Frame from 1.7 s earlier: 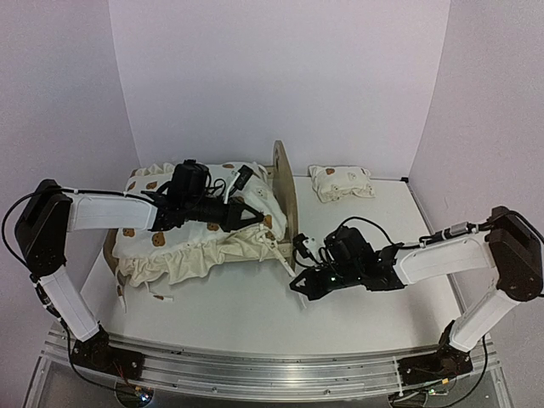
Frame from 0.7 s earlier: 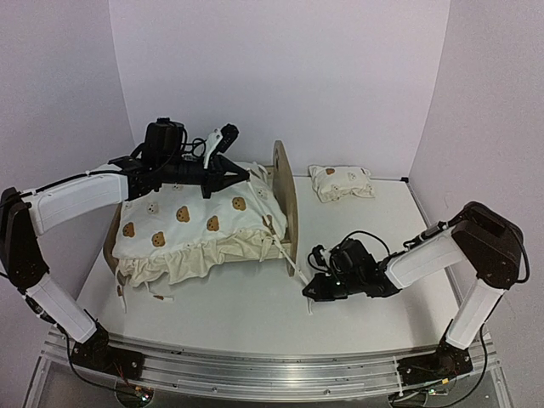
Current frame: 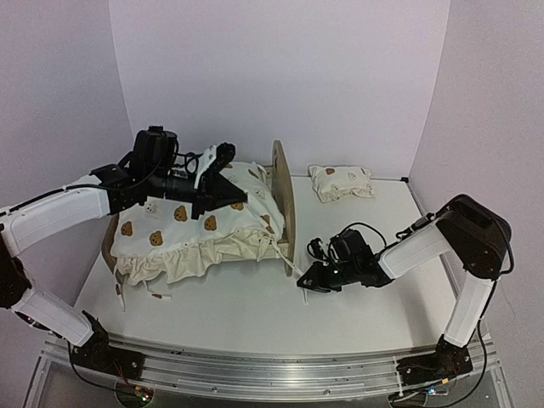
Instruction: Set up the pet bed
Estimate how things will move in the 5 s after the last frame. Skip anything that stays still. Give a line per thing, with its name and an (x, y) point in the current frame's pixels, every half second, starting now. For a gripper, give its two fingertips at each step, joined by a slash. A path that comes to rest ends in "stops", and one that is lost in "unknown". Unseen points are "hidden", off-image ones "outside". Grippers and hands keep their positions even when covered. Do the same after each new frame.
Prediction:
wooden pet bed frame: (205, 213) (205, 213) (205, 213) (205, 213) (204, 213) (202, 215) (201, 217) (200, 218) (201, 218) (226, 226) (246, 231)
ruffled bear-print mattress: (196, 218) (196, 218) (196, 218) (196, 218) (196, 218) (196, 219) (196, 220) (196, 221) (195, 223) (219, 230) (238, 235)
robot's left gripper: (246, 198)/(246, 199) (240, 245)/(230, 283) (150, 206)/(166, 235) (128, 232)/(143, 257) (134, 243)/(134, 243) (128, 231)/(128, 231) (121, 239)/(121, 239) (120, 234)/(122, 238) (126, 206)/(138, 235) (141, 178)/(161, 193) (154, 198)/(172, 211)
robot's right gripper: (299, 284)/(301, 284) (320, 272)/(334, 271) (265, 227)/(278, 223) (255, 234)/(270, 231) (265, 234)/(265, 234) (265, 242)/(265, 242) (265, 264)/(275, 259) (275, 205)/(298, 199) (275, 200)/(294, 197) (321, 200)/(330, 199) (320, 141)/(339, 139)

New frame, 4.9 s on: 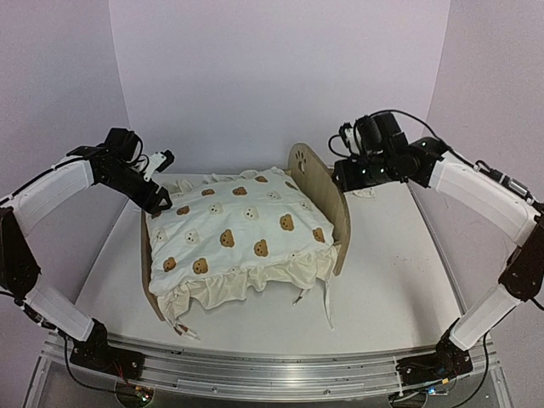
small bear-print pillow: (342, 182) (342, 182) (342, 182) (342, 182) (333, 179) (333, 171) (330, 140) (326, 102) (264, 205) (234, 229) (253, 204)
robot's left gripper: (151, 192)/(170, 206) (161, 200)/(175, 211) (164, 189)/(179, 202) (139, 156)/(161, 175) (117, 156)/(139, 173) (116, 150)/(138, 166) (127, 149)/(147, 166) (156, 118)/(168, 139) (183, 150)/(181, 206) (207, 191)/(202, 223) (232, 177)/(232, 178)
robot's right gripper: (333, 178)/(351, 175) (264, 159)/(282, 156) (316, 115)/(336, 118) (351, 168)/(368, 174) (343, 172)/(351, 176) (353, 172)/(354, 172) (378, 125)/(378, 126) (353, 71)/(353, 70) (260, 177)/(260, 177) (222, 195)/(222, 194) (243, 169)/(266, 149)

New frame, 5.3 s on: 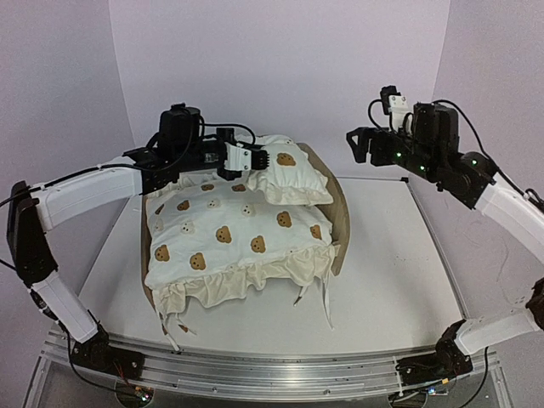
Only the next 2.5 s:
small bear-print pillow: (287, 172) (292, 184) (297, 189) (292, 189) stops
robot's left gripper: (265, 150)/(265, 151) (271, 169)/(271, 170) (279, 170)/(278, 181) (252, 158)/(246, 190) (142, 128)/(162, 148) (103, 236)/(132, 236)
robot's right gripper: (347, 137)/(382, 135) (367, 158)/(402, 156) (367, 164)/(403, 162) (358, 172)/(392, 168) (389, 193)/(421, 196) (414, 262)/(442, 268)

